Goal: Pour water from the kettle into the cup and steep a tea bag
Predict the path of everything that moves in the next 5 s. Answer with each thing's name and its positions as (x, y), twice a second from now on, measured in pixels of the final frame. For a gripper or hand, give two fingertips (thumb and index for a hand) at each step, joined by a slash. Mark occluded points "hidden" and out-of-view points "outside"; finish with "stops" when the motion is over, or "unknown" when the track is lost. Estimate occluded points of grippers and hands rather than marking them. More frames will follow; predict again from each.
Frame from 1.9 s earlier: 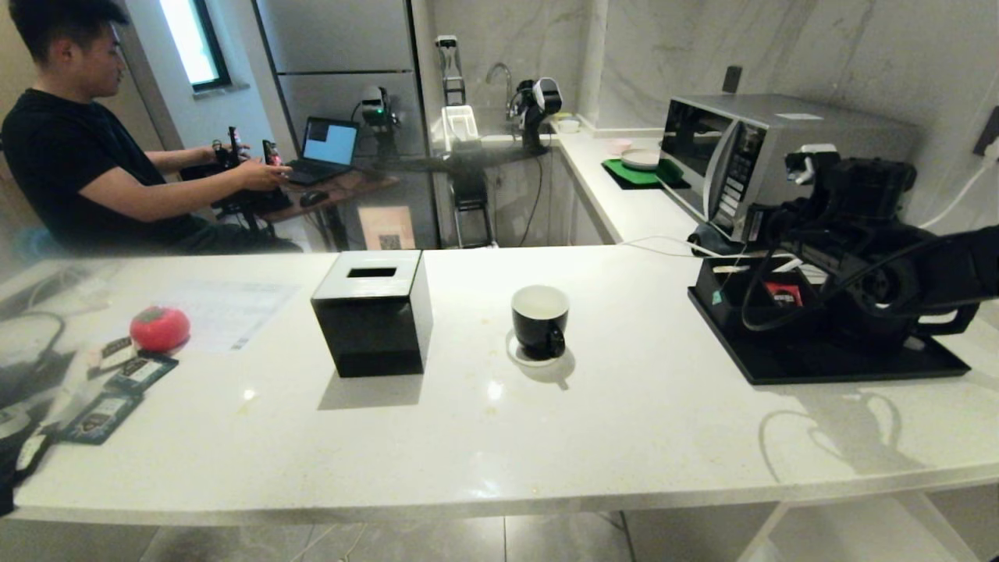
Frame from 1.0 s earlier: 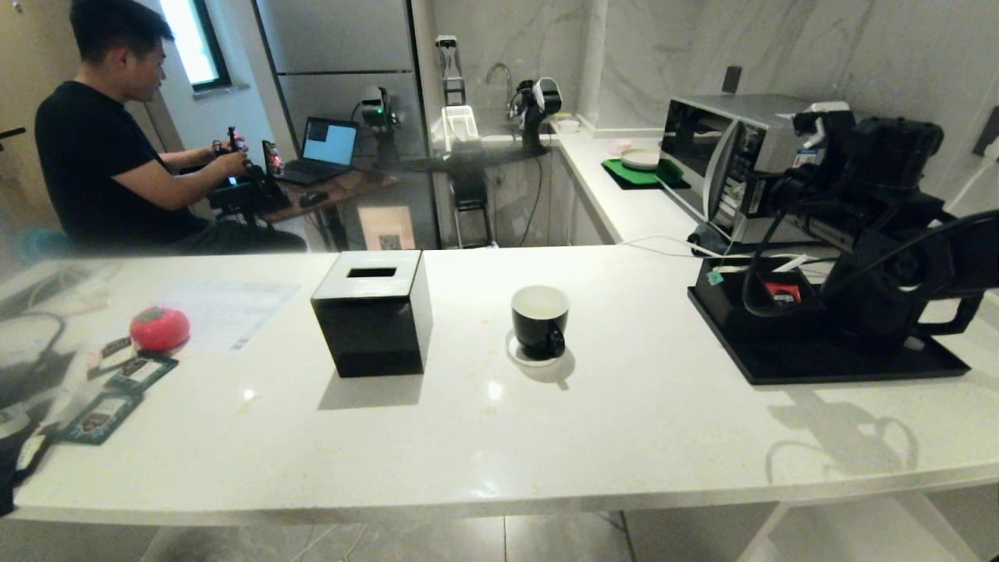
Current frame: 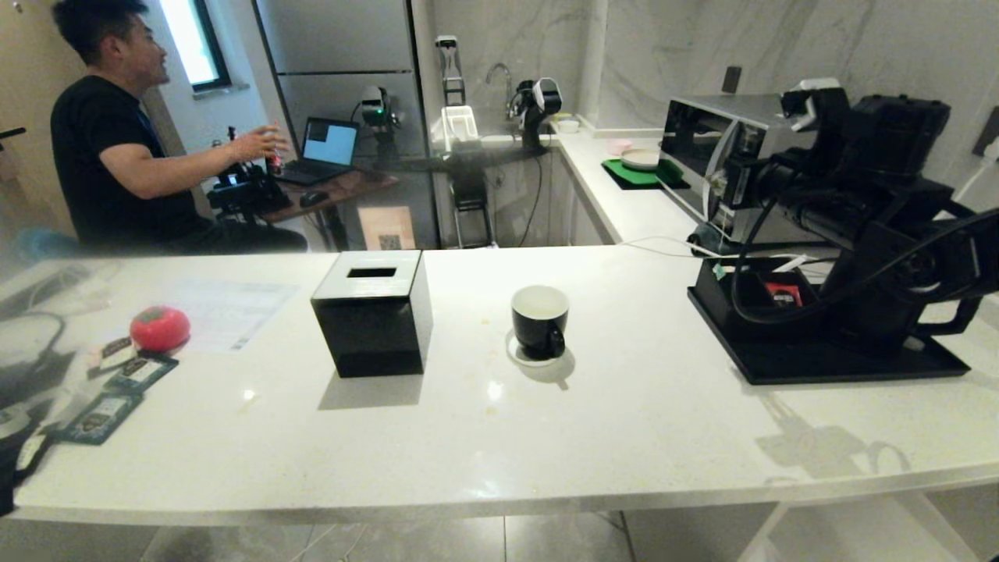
pyramid tea bag with green tag: (716, 184) (710, 181) (704, 178) (700, 175) (696, 173) (679, 172) (651, 179) (637, 184) (633, 188) stops
hand on the left: outside outside (223, 123)/(219, 117) outside outside (220, 157)/(230, 161) (220, 154)/(231, 159) (220, 153)/(231, 158) (221, 151)/(232, 154) (218, 155)/(229, 157) (214, 159)/(225, 162)
hand on the right: (272, 131)/(287, 137) (249, 126)/(264, 132) (232, 123)/(246, 130) (253, 136)/(265, 141) (273, 148)/(284, 153) (275, 148)/(289, 154) (274, 146)/(285, 152) (274, 146)/(286, 152) (268, 139)/(281, 146) (263, 138)/(275, 145) (277, 152)/(289, 157)
robot's left gripper: outside outside outside outside outside outside outside outside outside outside (36, 534)/(39, 534)
robot's right gripper: (721, 154)/(722, 154) (716, 153)/(718, 153) (702, 151)/(703, 151) (699, 148)/(700, 148) (698, 143)/(700, 142) (681, 139)/(683, 139) (647, 146)/(649, 145) (634, 153)/(635, 152) (632, 154)/(634, 154) (627, 158)/(629, 157) (626, 159)/(627, 159)

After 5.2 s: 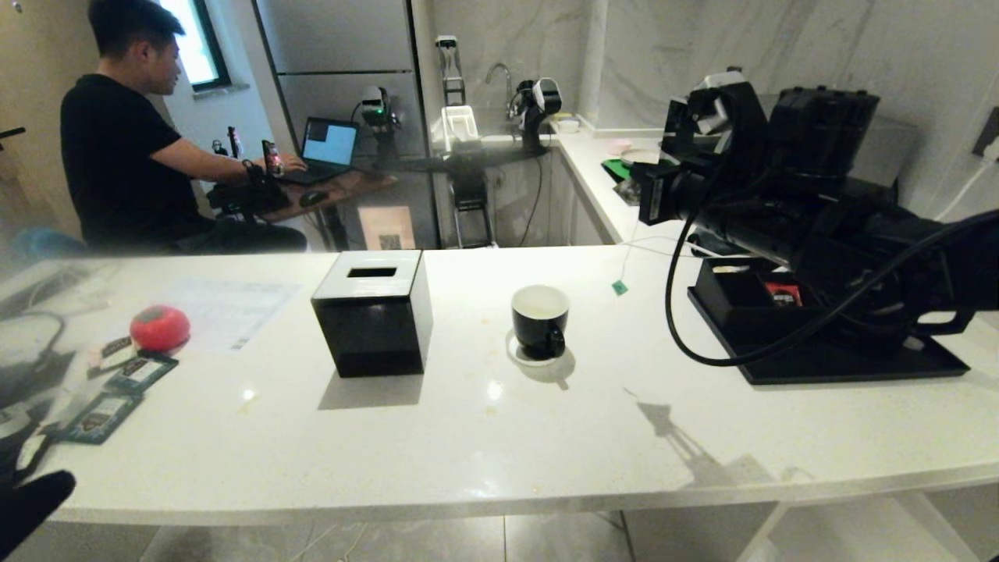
pyramid tea bag with green tag: (629, 190) (626, 176) (621, 176) (619, 176) (618, 172) (611, 171) (601, 161) (594, 161) (588, 158) (581, 155) (576, 153)
hand on the right: (292, 162)/(306, 165) (309, 173)/(325, 173) (309, 175)/(325, 175) (309, 175)/(325, 175) (309, 175)/(325, 175) (309, 175)/(325, 175) (307, 175)/(323, 175) (309, 175)/(325, 175) (312, 172)/(327, 172) (325, 169)/(341, 172) (328, 169)/(343, 172)
robot's left gripper: (72, 473)/(75, 473) (203, 370)/(205, 371) (342, 317)/(343, 317) (404, 329)/(406, 329) (425, 339)/(427, 340) (451, 320)/(453, 321) (474, 309)/(476, 309) (495, 316)/(496, 316) (515, 310)/(517, 310) (530, 297)/(531, 297) (536, 292)/(538, 293)
robot's right gripper: (625, 160)/(627, 159) (623, 146)/(624, 145) (619, 146)/(621, 145) (616, 146)/(617, 146) (615, 141)/(617, 141) (608, 142)/(609, 142) (596, 127)/(598, 127) (588, 126)/(590, 126) (582, 122)/(584, 122) (575, 119)/(577, 119) (567, 118)/(569, 118)

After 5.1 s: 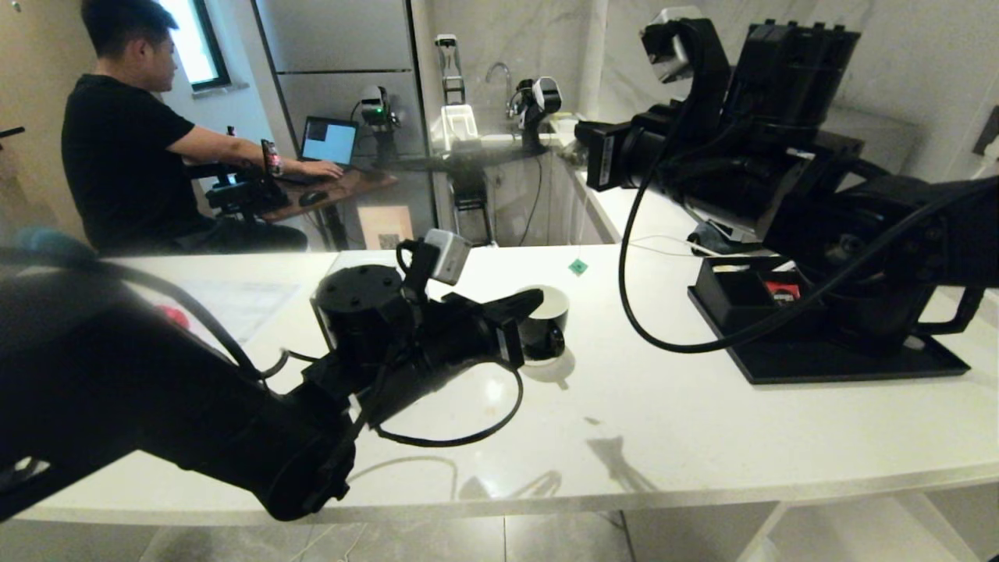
pyramid tea bag with green tag: (574, 153) (570, 152) (566, 150) (564, 150) (562, 151) (561, 151) (561, 151) (557, 151) (550, 150) stops
hand on the left: outside outside (231, 137)/(245, 134) (215, 126)/(222, 119) (224, 133)/(236, 128) stops
hand on the right: (328, 169)/(343, 172) (304, 159)/(319, 165) (280, 149)/(295, 158) (243, 133)/(256, 142) (262, 141)/(274, 148) (272, 145)/(285, 152) stops
robot's left gripper: (537, 292)/(538, 292) (539, 287)/(541, 287) (542, 282)/(543, 283) (541, 275)/(542, 275) (539, 276)/(541, 276) (537, 274)/(545, 276) (526, 266)/(568, 277) (523, 266)/(578, 281) (525, 258)/(585, 273) (525, 255)/(587, 271) (533, 261)/(596, 279)
robot's right gripper: (567, 117)/(569, 117) (563, 115)/(565, 115) (556, 112)/(557, 112) (555, 111)/(557, 111) (554, 112)/(556, 112) (553, 115)/(555, 114) (553, 115)/(555, 115) (551, 111)/(553, 111) (540, 109)/(542, 109) stops

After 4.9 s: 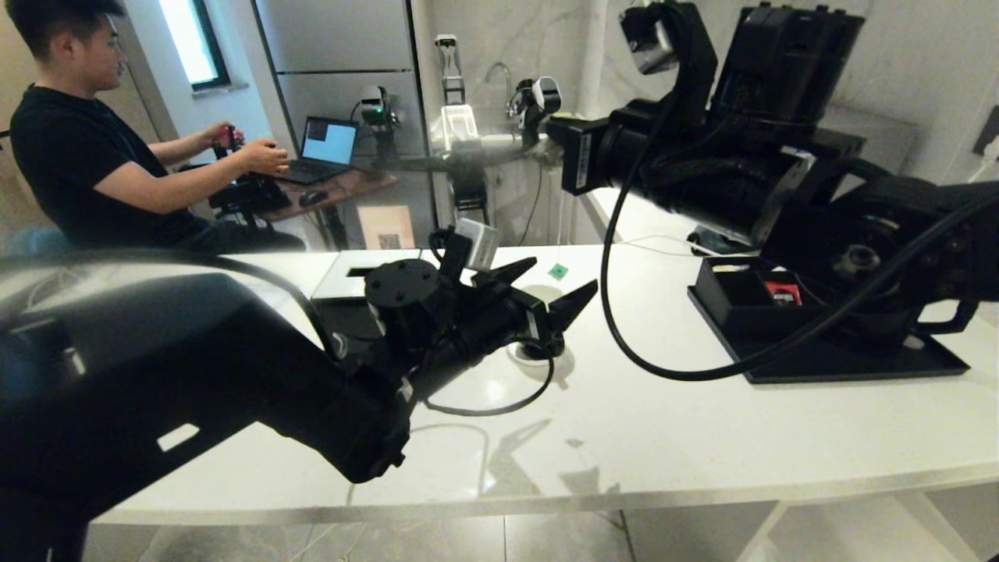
pyramid tea bag with green tag: (548, 151) (548, 151) (548, 151) (548, 151) (548, 151) (548, 152) (547, 152) (546, 153) (547, 155) (556, 160) (571, 180)
hand on the right: (273, 144)/(289, 155) (273, 144)/(289, 155) (273, 145)/(289, 155) (273, 145)/(289, 155) (273, 144)/(289, 155) (275, 145)/(291, 155) (287, 153)/(303, 159) (300, 163)/(316, 165) (311, 173)/(327, 173) stops
robot's left gripper: (531, 260)/(594, 277) (534, 261)/(597, 278) (534, 261)/(597, 278) (535, 262)/(598, 279) (537, 263)/(600, 281) (537, 263)/(601, 281) (549, 264)/(584, 273) (563, 269)/(565, 270) (561, 268)/(562, 268) (558, 257)/(560, 258) (548, 240)/(549, 240)
robot's right gripper: (538, 113)/(540, 113) (538, 112)/(540, 112) (538, 113)/(540, 112) (538, 112)/(540, 111) (538, 112)/(540, 112) (537, 113)/(539, 112) (537, 114)/(539, 113) (537, 115)/(539, 114) (536, 117)/(538, 116) (549, 123)/(551, 122) (567, 141)/(569, 140)

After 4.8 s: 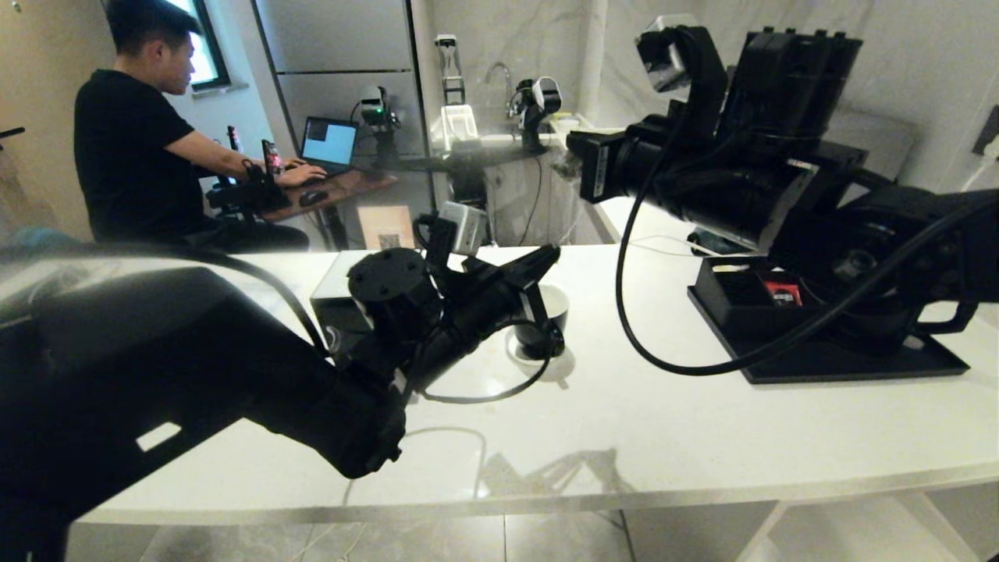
pyramid tea bag with green tag: (567, 164) (578, 204) (589, 244) (555, 278) (522, 313) (514, 328) (522, 332) (521, 323) (553, 320) (526, 320) (532, 329)
robot's left gripper: (551, 246)/(553, 246) (546, 234)/(547, 234) (544, 232)/(546, 232) (542, 232)/(544, 232) stops
robot's right gripper: (562, 127)/(564, 127) (574, 162)/(575, 162) (581, 212)/(582, 212) (583, 235)/(584, 235) (575, 244)/(594, 238) (562, 237)/(612, 222) (574, 222)/(638, 206) (623, 203)/(699, 194) (662, 208)/(721, 200) (725, 210)/(727, 210) (767, 243)/(769, 243)

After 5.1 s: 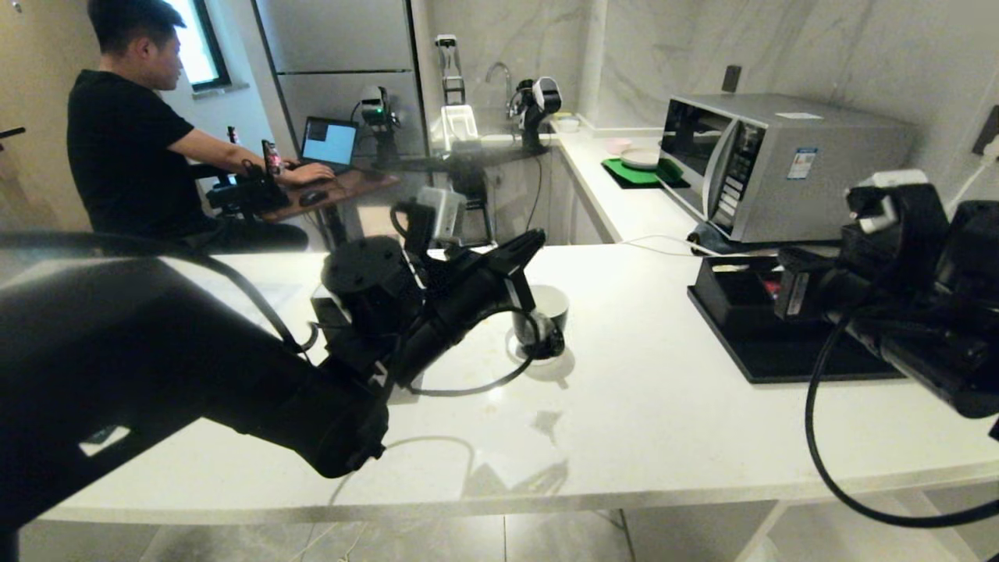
pyramid tea bag with green tag: (535, 331) (579, 331) (568, 330) (513, 321) (510, 324) (527, 331) (517, 328) (559, 332) (532, 334) (521, 329) (559, 331)
hand on the left: outside outside (203, 91)/(211, 84) (216, 131)/(228, 133) outside outside outside outside outside outside outside
hand on the right: (318, 172)/(334, 173) (317, 170)/(333, 173) (249, 111)/(263, 112) (284, 151)/(299, 153) (318, 188)/(332, 190) stops
robot's left gripper: (536, 231)/(538, 231) (538, 241)/(539, 241) (530, 241)/(532, 241) (517, 238)/(518, 239) (517, 237)/(518, 237) (525, 237)/(527, 237) stops
robot's right gripper: (775, 247)/(777, 247) (805, 271)/(807, 271) (822, 295)/(824, 294) (840, 294)/(842, 294) (865, 312)/(867, 312) (925, 376)/(928, 376) outside outside outside outside outside

